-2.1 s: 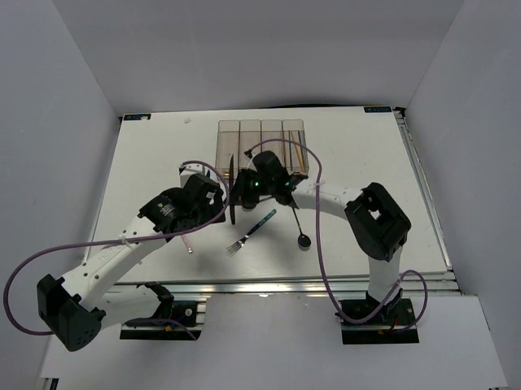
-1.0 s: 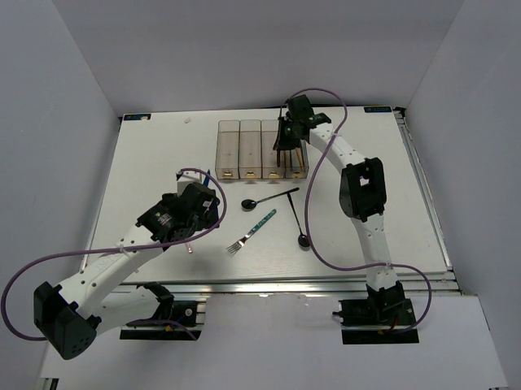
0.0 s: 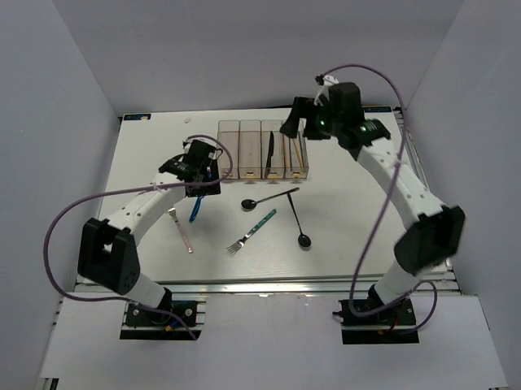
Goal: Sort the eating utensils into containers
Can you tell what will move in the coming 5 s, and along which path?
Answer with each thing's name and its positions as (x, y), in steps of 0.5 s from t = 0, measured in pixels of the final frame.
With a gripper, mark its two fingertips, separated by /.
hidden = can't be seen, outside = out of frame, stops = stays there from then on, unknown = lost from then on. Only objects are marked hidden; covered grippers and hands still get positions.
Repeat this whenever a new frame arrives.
blue knife: (200, 196) (200, 196) (200, 196) (201, 202) (205, 214) (206, 218) (206, 222) (207, 223) (207, 219) (208, 211) (217, 209)
robot's left gripper: (184, 194)/(211, 191) (182, 205)/(204, 204) (193, 211)/(201, 210) (195, 212)/(200, 211) (202, 226)/(206, 226) (204, 232)/(208, 231) (203, 235)/(209, 235) (203, 236)/(210, 235) (204, 236)/(208, 235) (205, 226)/(209, 226) (213, 224)/(217, 224)
robot's right gripper: (281, 130)/(304, 131) (287, 178)/(302, 183) (291, 172)/(306, 175) (292, 172)/(308, 174) (275, 191)/(291, 192) (253, 207)/(268, 208) (249, 210)/(266, 211) (252, 204)/(269, 204) (256, 202)/(272, 202) (239, 213)/(254, 215) (221, 198)/(235, 202)

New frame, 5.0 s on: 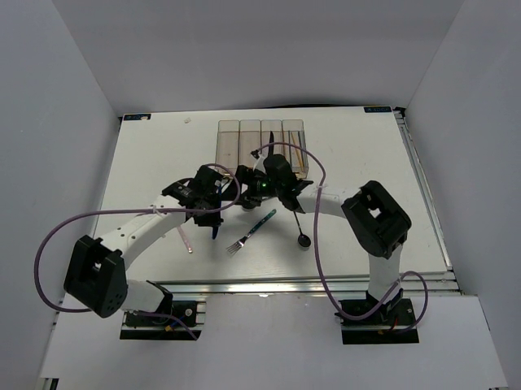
blue knife: (217, 209) (224, 205) (238, 184) (277, 131) (282, 134) (278, 144) (278, 151) stops
robot's left gripper: (214, 224)/(218, 224) (222, 222)/(226, 222) (208, 208)/(234, 204) (213, 222)/(237, 223) (223, 223)/(245, 225) (224, 223)/(245, 225) (207, 219)/(232, 218) (167, 205)/(195, 197) stops
robot's right gripper: (219, 198)/(233, 202) (215, 204)/(220, 205) (229, 191)/(230, 192) (281, 125)/(282, 125) (278, 137)/(279, 137) (271, 143)/(280, 144) (278, 128)/(302, 128) (296, 208)/(309, 205) (294, 223)/(300, 221) (300, 225)/(300, 225) (305, 222)/(305, 222)

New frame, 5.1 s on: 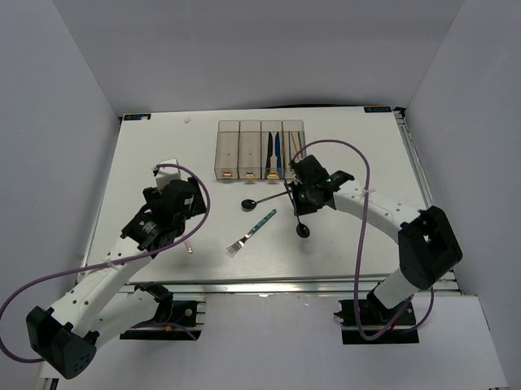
black spoon: (296, 210) (256, 154) (246, 137) (249, 147) (247, 153) stops
robot's left gripper: (168, 205)/(196, 198) (167, 204)/(196, 197) (166, 205)/(194, 197) (166, 205)/(194, 197) (166, 205)/(195, 197) (183, 202)/(211, 199) (248, 188)/(263, 196) (262, 191)/(271, 198) (264, 197)/(271, 203) (267, 200)/(269, 202) (266, 201)/(266, 201)
robot's right gripper: (296, 213)/(296, 213) (242, 143)/(242, 143) (250, 139)/(250, 139) (249, 150)/(251, 150) (246, 130)/(268, 132) (298, 181)/(322, 189) (326, 186)/(352, 192) (331, 204)/(357, 207) (333, 212)/(359, 214) stops

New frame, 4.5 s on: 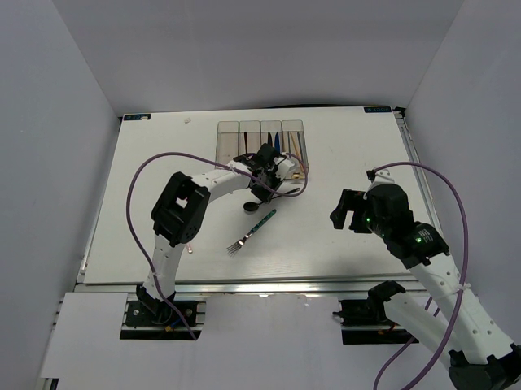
glossy dark spoon: (270, 201) (269, 200) (267, 200) (266, 196) (253, 153) (245, 133) (248, 137) (250, 146) (252, 153) stops
robot's left gripper: (267, 200)/(269, 202) (266, 201)/(266, 201) (263, 205)/(263, 205) (264, 201)/(264, 201) (251, 139)/(251, 139) (243, 139)/(243, 139) (248, 143)/(248, 143) (248, 146)/(252, 145) (237, 146)/(260, 144) (245, 213)/(267, 224) (252, 222)/(267, 230)

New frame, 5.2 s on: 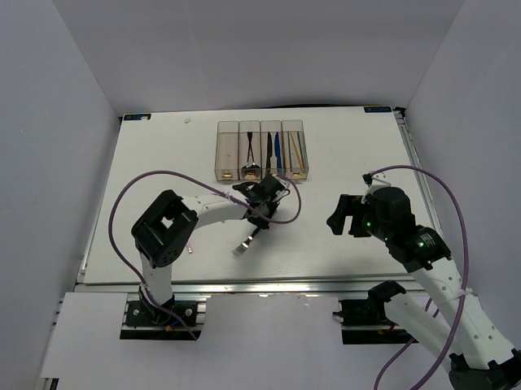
green-handled fork: (256, 231) (243, 189) (230, 148) (224, 138) (229, 143) (230, 153) stops
pink-handled fork: (178, 225) (178, 225) (178, 225) (178, 225) (178, 225) (178, 225) (178, 225) (178, 225) (177, 224) (188, 185) (225, 135)
robot's left gripper: (262, 224)/(265, 226) (257, 222)/(259, 222) (229, 131)/(231, 131) (223, 130)/(225, 130) (227, 130)/(231, 130) (217, 137)/(234, 135) (168, 172)/(192, 161) (164, 230)/(183, 217) (178, 230)/(180, 230) (189, 194)/(190, 193) (225, 135)/(227, 135)

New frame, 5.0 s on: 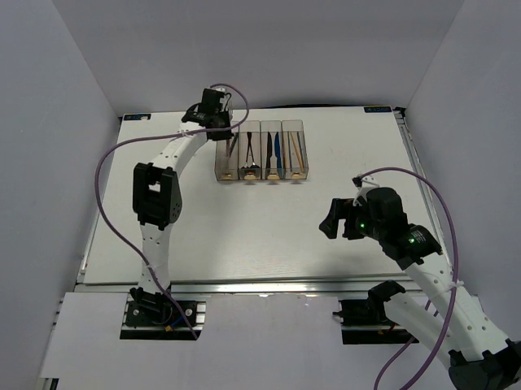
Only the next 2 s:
pink-handled fork: (229, 131) (227, 144) (229, 151) stops
robot's left gripper: (227, 137)/(228, 137) (225, 152)/(226, 152) (216, 147)/(230, 145) (158, 163)/(186, 154) (128, 205)/(155, 190)
robot's right gripper: (320, 226)/(344, 224) (320, 226)/(343, 224) (320, 226)/(343, 224) (326, 219)/(351, 218) (345, 203)/(374, 203)

